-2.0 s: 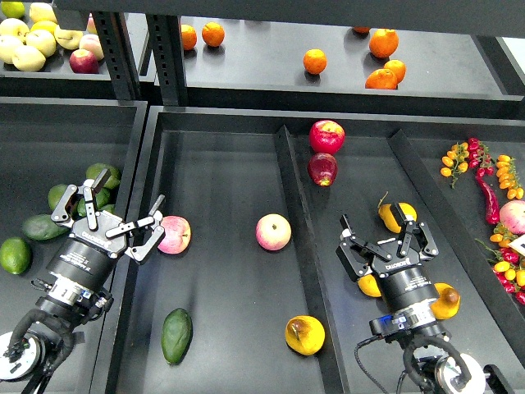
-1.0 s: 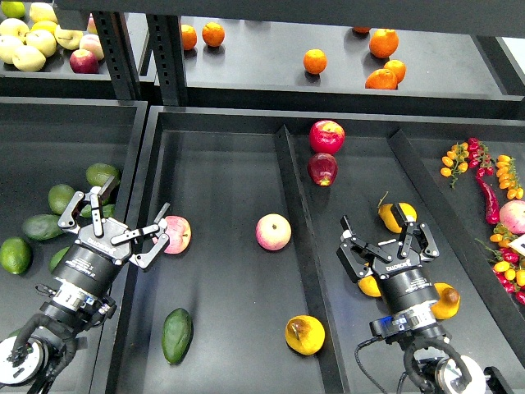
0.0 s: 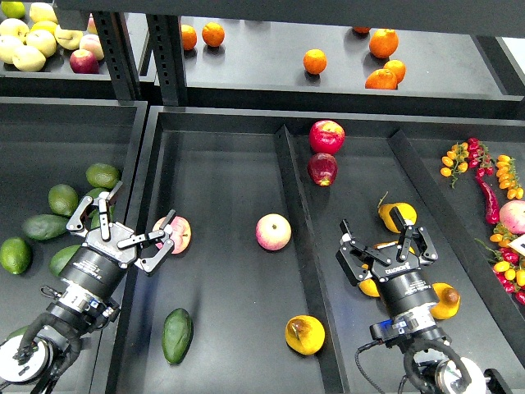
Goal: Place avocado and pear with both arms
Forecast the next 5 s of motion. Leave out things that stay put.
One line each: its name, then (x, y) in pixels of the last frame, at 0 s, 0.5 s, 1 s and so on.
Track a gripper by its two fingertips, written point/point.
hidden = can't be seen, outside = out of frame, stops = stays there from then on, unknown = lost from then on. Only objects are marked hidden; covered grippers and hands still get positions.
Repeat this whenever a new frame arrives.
robot's left gripper: (130, 187)/(176, 213) (132, 189)/(178, 216) (148, 180)/(189, 215) (137, 185)/(144, 235) (155, 232)/(124, 262) (189, 278)/(147, 289) (187, 304)/(144, 309) (190, 309)/(147, 313) (191, 314)/(150, 319) (189, 324)/(159, 328) (185, 332)/(171, 334)
robot's right gripper: (387, 219)/(343, 229) (387, 221)/(343, 230) (386, 221)/(342, 231) (378, 201)/(335, 210) (382, 179)/(339, 187) (381, 180)/(339, 189) (380, 182)/(338, 190) stops

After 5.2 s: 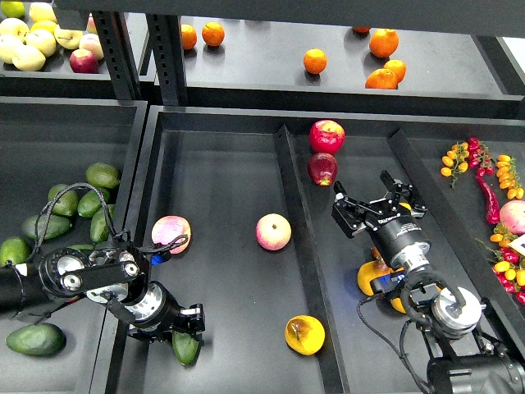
dark green avocado: (185, 342) (170, 301) (111, 208) (71, 229) (73, 251) (76, 257) (84, 260) (94, 263) stops
robot's left gripper: (186, 334)/(179, 336) (206, 285)/(200, 288) (130, 206)/(125, 211) (68, 225)/(62, 231) (70, 243)/(61, 252) (77, 246)/(61, 264) (82, 236)/(55, 266) (80, 216)/(53, 250) (75, 110)/(88, 156) (74, 94)/(114, 132) (97, 171)/(142, 193)
robot's right gripper: (379, 185)/(337, 194) (379, 185)/(337, 194) (377, 186)/(335, 195) (377, 189)/(335, 198) (376, 189)/(335, 198) (376, 189)/(334, 198) (375, 190)/(334, 199) (374, 190)/(332, 200) (374, 185)/(332, 195) (385, 181)/(341, 192) (395, 211)/(351, 220)

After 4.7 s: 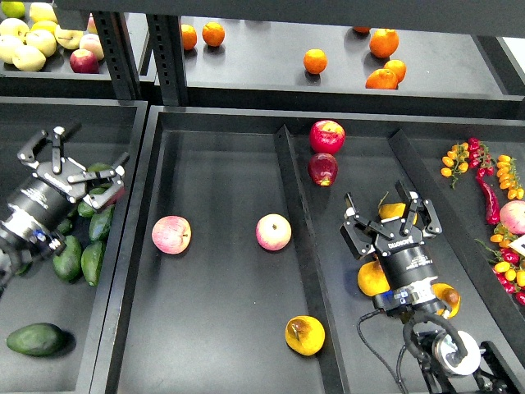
yellow pear: (304, 335) (304, 335) (304, 335) (304, 335) (304, 335) (304, 335) (304, 335) (304, 335) (305, 335) (299, 328) (322, 272)
robot's left gripper: (91, 137)/(134, 166) (95, 202)/(140, 223) (106, 235)/(149, 256) (107, 236)/(149, 257) (111, 238)/(153, 260) (112, 240)/(154, 262) (112, 241)/(154, 263) (112, 242)/(154, 264) stops
robot's right gripper: (393, 194)/(348, 204) (396, 221)/(351, 229) (352, 225)/(321, 263) (367, 270)/(355, 317) (346, 309)/(342, 356) (326, 311)/(322, 358) (310, 312)/(305, 353) (306, 318)/(301, 347) (304, 327)/(302, 336) (299, 325)/(298, 330) (327, 252)/(325, 257)

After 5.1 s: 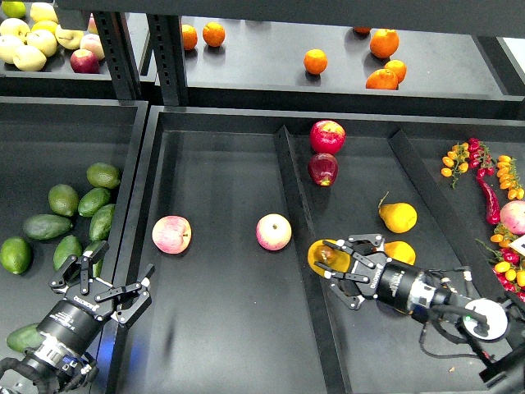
yellow pear: (329, 258) (381, 302) (399, 331) (401, 336) (403, 341) stops
robot's left gripper: (114, 246)/(155, 268) (114, 246)/(156, 268) (117, 250)/(158, 272) (119, 251)/(159, 273) (119, 252)/(159, 274) (118, 253)/(159, 275) (118, 256)/(159, 278) (119, 262)/(159, 284) (138, 244)/(176, 266) (116, 189)/(160, 205) (118, 179)/(165, 197)
robot's right gripper: (346, 256)/(344, 261) (383, 315)/(381, 321) (401, 324)/(397, 331) (414, 317)/(397, 350) (423, 273)/(401, 310) (388, 204)/(355, 233) (349, 204)/(314, 223) (373, 222)/(336, 235) (383, 214)/(343, 226) (388, 188)/(345, 200) (375, 219)/(333, 232)

